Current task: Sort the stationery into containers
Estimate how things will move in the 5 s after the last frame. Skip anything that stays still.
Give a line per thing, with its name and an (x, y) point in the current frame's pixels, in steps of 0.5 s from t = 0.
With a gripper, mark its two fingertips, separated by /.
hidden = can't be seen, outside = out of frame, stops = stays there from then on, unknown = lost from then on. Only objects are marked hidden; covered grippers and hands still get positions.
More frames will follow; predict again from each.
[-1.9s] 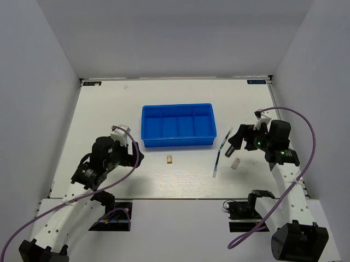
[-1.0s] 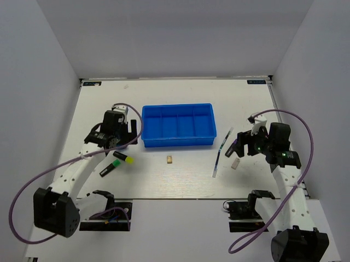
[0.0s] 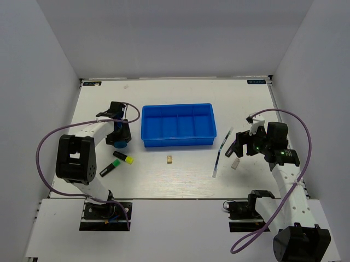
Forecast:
small blue jar: (121, 143) (125, 117) (151, 119) (153, 119) (155, 126) stops
purple-capped highlighter: (232, 148) (232, 148) (232, 148) (232, 148) (232, 148) (232, 148) (232, 148) (232, 148) (234, 148) (227, 131) (185, 120)
robot's left gripper: (114, 144)/(126, 142) (121, 120)/(134, 118) (146, 122)/(158, 122) (146, 123)/(160, 122) (150, 119)/(155, 119) (121, 142)/(139, 141) (114, 153)/(131, 150) (113, 153)/(131, 150) (113, 153)/(131, 150) (113, 154)/(130, 150) (116, 157)/(128, 153)
robot's right gripper: (232, 147)/(247, 142) (237, 146)/(241, 144) (236, 145)/(242, 143) (235, 146)/(244, 142) (236, 145)/(244, 143) (239, 146)/(245, 145) (233, 143)/(241, 145) (231, 143)/(239, 144) (233, 143)/(238, 144) (227, 122)/(231, 122) (176, 110)/(179, 109)

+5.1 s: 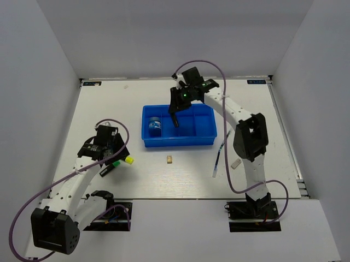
purple-capped highlighter: (173, 117) (172, 124) (166, 129) stops
yellow-capped highlighter: (124, 158) (124, 158) (124, 158) (124, 155) (125, 148) (140, 119) (169, 122) (173, 129) stops
robot's left gripper: (116, 159)/(127, 154) (116, 166)/(127, 157) (120, 162)/(128, 154) (122, 163)/(128, 155) (125, 153)/(128, 149) (143, 116)/(148, 114) (166, 123)/(174, 122) (161, 125)/(161, 125) (113, 156)/(128, 156) (108, 161)/(122, 166) (109, 160)/(119, 163)
robot's right gripper: (170, 112)/(173, 111) (168, 117)/(174, 116) (172, 122)/(179, 121) (185, 125)/(192, 124) (196, 132)/(203, 130) (212, 139)/(212, 139) (219, 137)/(219, 137) (220, 137)/(220, 137) (218, 138)/(219, 137) stops

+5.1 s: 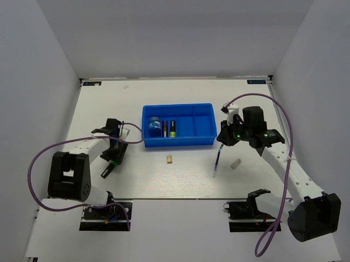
green-capped highlighter: (110, 169) (113, 170) (134, 142) (164, 123) (168, 123) stops
green pen: (226, 139) (226, 139) (226, 139) (226, 139) (226, 139) (226, 139) (226, 139) (226, 138) (227, 137) (232, 132) (201, 115)
robot's left gripper: (110, 160)/(119, 163) (114, 162)/(119, 163) (129, 130)/(134, 130) (166, 112)/(171, 112) (164, 111)/(176, 112) (165, 122)/(177, 125) (137, 158)/(150, 165) (133, 155)/(148, 162) (133, 156)/(148, 163) (134, 156)/(148, 163) (137, 157)/(151, 164)
robot's right gripper: (217, 138)/(218, 137) (218, 138)/(219, 137) (219, 138)/(219, 138) (222, 138)/(223, 138) (222, 139)/(229, 135) (230, 138)/(234, 138) (224, 132)/(230, 132) (225, 135)/(230, 135) (228, 137)/(228, 137) (234, 132)/(234, 132) (193, 116)/(193, 116)

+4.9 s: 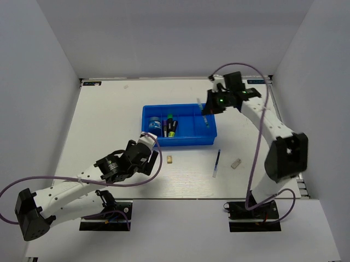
green pen: (203, 113) (193, 120) (189, 124) (188, 124) (188, 124) (188, 124) (188, 124) (188, 124) (189, 124) (191, 124) (192, 124)
blue pen: (217, 163) (217, 163) (217, 163) (217, 163) (217, 163) (217, 163) (217, 163) hidden hidden (181, 125) (180, 127)
robot's left gripper: (136, 157)/(151, 164) (144, 157)/(158, 163) (181, 157)/(181, 157) (209, 159)/(216, 163) (216, 160)/(223, 162) (213, 160)/(217, 162) (211, 161)/(211, 162) (198, 129)/(199, 129) (185, 112)/(186, 112) (185, 115)/(185, 115) (158, 148)/(171, 154)
robot's right gripper: (203, 113)/(203, 113) (187, 115)/(189, 115) (194, 118)/(194, 118) (244, 128)/(245, 128) (250, 134)/(250, 134) (251, 134)/(252, 134) (246, 134)/(257, 137) (244, 139)/(244, 139) (238, 144)/(239, 144) (238, 149)/(241, 147) (239, 168)/(238, 161)

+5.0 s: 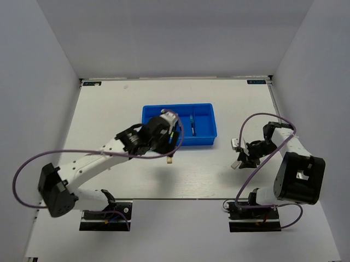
grey-white eraser: (236, 163) (237, 163) (236, 163) (231, 153) (216, 117) (206, 115) hidden hidden hidden hidden hidden
tan eraser: (170, 159) (170, 159) (170, 159) (170, 159) hidden hidden hidden hidden hidden (203, 126) (206, 134)
robot's left gripper: (161, 144)/(175, 150) (139, 167)/(153, 173) (138, 170)/(152, 175) (151, 165)/(165, 169) (164, 157)/(178, 160) (165, 155)/(179, 159) (167, 156)/(177, 157) (170, 158)/(173, 158) (191, 137)/(194, 138) (200, 120)/(210, 121) (203, 118)/(206, 118)
robot's right gripper: (239, 167)/(238, 161) (240, 165)/(237, 158) (238, 166)/(235, 159) (232, 154)/(231, 153) (213, 114)/(214, 113) (203, 116)/(207, 114) (203, 121)/(210, 118) (206, 124)/(215, 120) (225, 131)/(225, 131) (232, 141)/(235, 140) (228, 143)/(243, 138)

